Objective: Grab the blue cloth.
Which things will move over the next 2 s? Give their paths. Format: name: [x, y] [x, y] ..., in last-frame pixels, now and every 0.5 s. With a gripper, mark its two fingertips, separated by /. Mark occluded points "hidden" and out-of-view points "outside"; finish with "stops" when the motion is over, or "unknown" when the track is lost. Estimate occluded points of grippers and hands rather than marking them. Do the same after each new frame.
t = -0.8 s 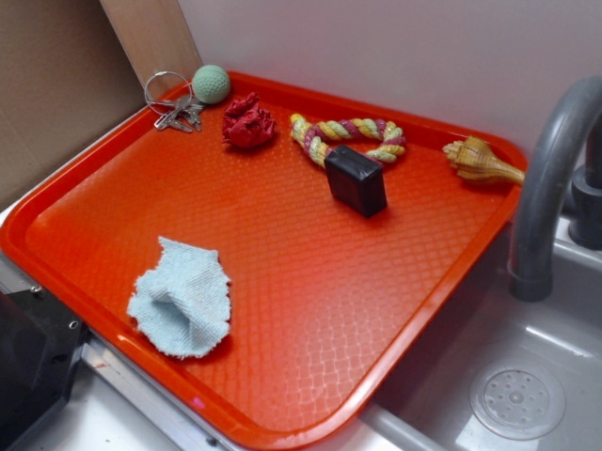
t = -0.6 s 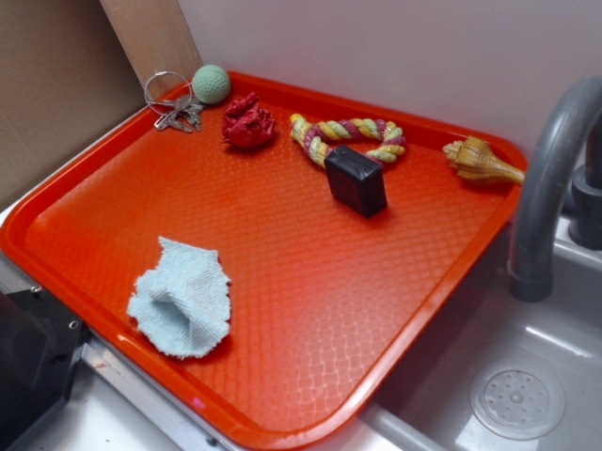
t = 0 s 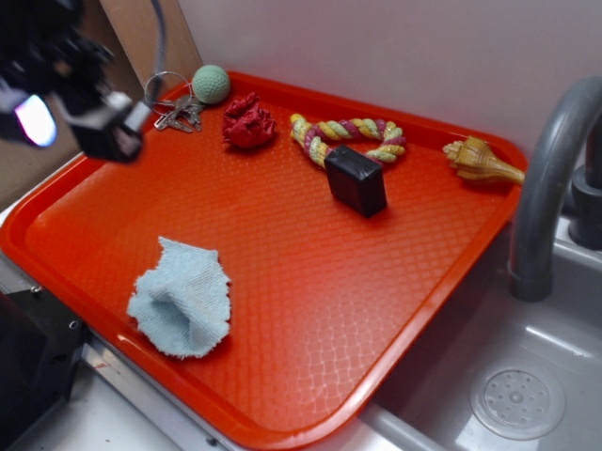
light blue cloth: [181, 299] [184, 305] [182, 312] [166, 306] [134, 262]
robot's right gripper: [56, 135]/[121, 152] [161, 263]/[226, 284] [183, 310]/[242, 338] [176, 301]/[205, 323] [162, 171]/[174, 180]

